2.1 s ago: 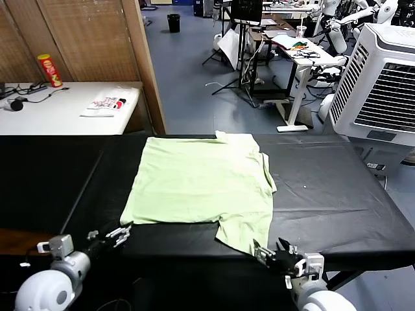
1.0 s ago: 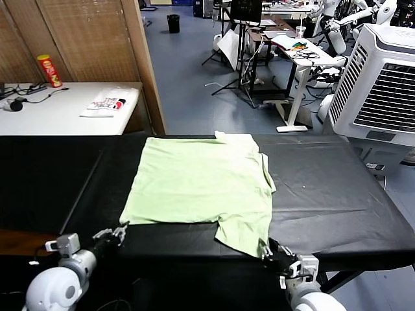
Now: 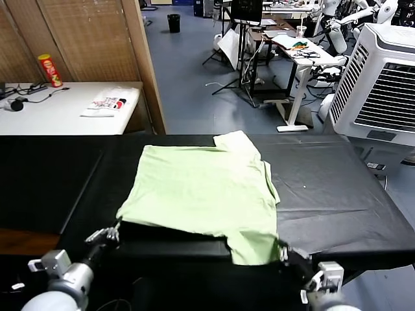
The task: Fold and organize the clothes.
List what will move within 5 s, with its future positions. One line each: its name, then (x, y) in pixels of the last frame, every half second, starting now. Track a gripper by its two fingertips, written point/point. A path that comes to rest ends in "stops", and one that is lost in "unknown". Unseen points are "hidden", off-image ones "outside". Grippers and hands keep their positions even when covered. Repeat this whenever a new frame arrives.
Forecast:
light green polo shirt: (206, 193) (203, 181) (200, 174) (200, 173) (200, 174) (200, 174) (200, 175) (200, 182) (203, 197) (202, 202) (202, 204)
robot's left gripper: (123, 216)/(125, 215) (123, 194)/(125, 194) (124, 185)/(126, 185) (123, 182)/(127, 181) (115, 195)/(137, 192) (117, 201)/(138, 197) (125, 200)/(135, 198) (123, 209)/(125, 209) (122, 230)/(125, 230) (111, 243)/(126, 244) (104, 203)/(131, 204)
robot's right gripper: (275, 213)/(273, 213) (270, 187)/(268, 187) (267, 177)/(265, 177) (274, 183)/(263, 183) (277, 197)/(257, 199) (265, 205)/(253, 207) (262, 207)/(260, 207) (274, 222)/(272, 222) (276, 241)/(274, 241) (290, 237)/(265, 243) (289, 177)/(265, 180)

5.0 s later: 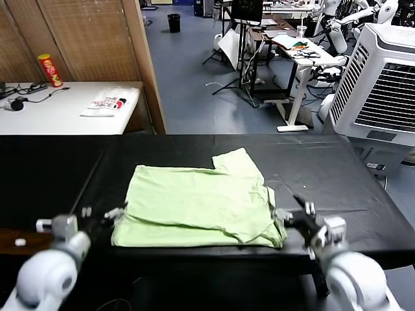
light green polo shirt: (202, 204) (202, 204) (202, 204) (202, 204) (202, 204) (201, 203) (200, 207) (199, 214) (199, 221) stops
robot's left gripper: (104, 203)/(131, 204) (114, 168)/(136, 166) (128, 170)/(148, 167) (136, 169)/(149, 167) (144, 169)/(145, 168) (138, 165)/(140, 165) (130, 176)/(132, 176) (123, 196)/(125, 196) (120, 212)/(122, 212) (119, 218)/(126, 219) (111, 201)/(134, 201)
robot's right gripper: (289, 177)/(265, 180) (270, 152)/(250, 153) (260, 157)/(242, 158) (254, 159)/(243, 160) (250, 157)/(249, 157) (254, 150)/(253, 150) (262, 169)/(261, 169) (264, 198)/(263, 199) (264, 216)/(262, 216) (270, 212)/(261, 214) (281, 189)/(259, 191)

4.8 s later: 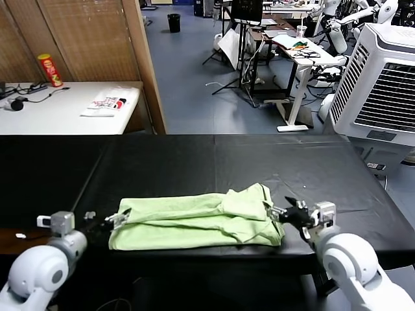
light green polo shirt: (199, 221) (199, 221) (199, 221) (199, 221) (198, 219) (196, 217) (196, 216) (190, 216) (175, 214) (153, 211) (140, 209)
robot's left gripper: (110, 210)/(133, 212) (115, 200)/(137, 198) (121, 205)/(136, 203) (128, 205)/(132, 204) (127, 201)/(129, 200) (122, 193)/(132, 192) (108, 201)/(130, 199) (114, 216)/(134, 213) (126, 218)/(129, 217) (86, 201)/(89, 201) (82, 196)/(85, 197)
robot's right gripper: (286, 194)/(263, 198) (271, 188)/(253, 190) (264, 184)/(250, 186) (257, 185)/(251, 186) (261, 185)/(259, 185) (268, 185)/(254, 186) (275, 187)/(252, 189) (280, 185)/(257, 188) (279, 183)/(256, 186) (285, 184)/(262, 185) (285, 188)/(261, 189)

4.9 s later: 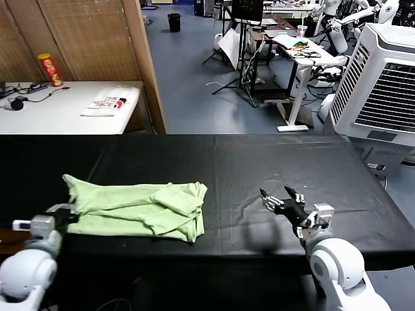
light green polo shirt: (136, 210) (159, 207) (162, 209) (164, 210) (165, 211) (165, 211) (165, 211) (164, 210) (142, 207) (101, 198) (92, 196)
robot's left gripper: (68, 197)/(71, 197) (145, 194)/(147, 194) (179, 197)/(182, 197) (186, 199)/(198, 198) (149, 196)/(173, 198) (114, 199)/(139, 197) (124, 208)/(141, 199) (134, 205)/(138, 202) (122, 201)/(124, 201) (68, 184)/(72, 184) (75, 167)/(79, 168)
robot's right gripper: (284, 187)/(261, 189) (290, 192)/(266, 193) (285, 195)/(261, 195) (277, 194)/(253, 196) (232, 191)/(210, 198) (216, 197)/(195, 208) (219, 187)/(196, 196) (220, 189)/(196, 197) (228, 190)/(204, 198) (231, 191)/(207, 199) (233, 194)/(209, 202)

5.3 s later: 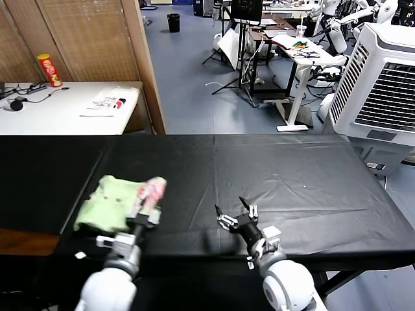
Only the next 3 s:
light green polo shirt: (119, 205) (128, 211) (128, 211) (128, 211) (163, 197) stops
robot's left gripper: (133, 190)/(137, 191) (166, 191)/(193, 199) (144, 192)/(172, 199) (133, 195)/(162, 201) (126, 197)/(155, 202) (125, 204)/(154, 207) (116, 223)/(145, 225)
robot's right gripper: (238, 198)/(214, 205) (227, 206)/(205, 211) (192, 205)/(170, 208) (174, 202)/(166, 202) (192, 185)/(190, 186) (233, 177)/(214, 185) (266, 208)/(240, 215)

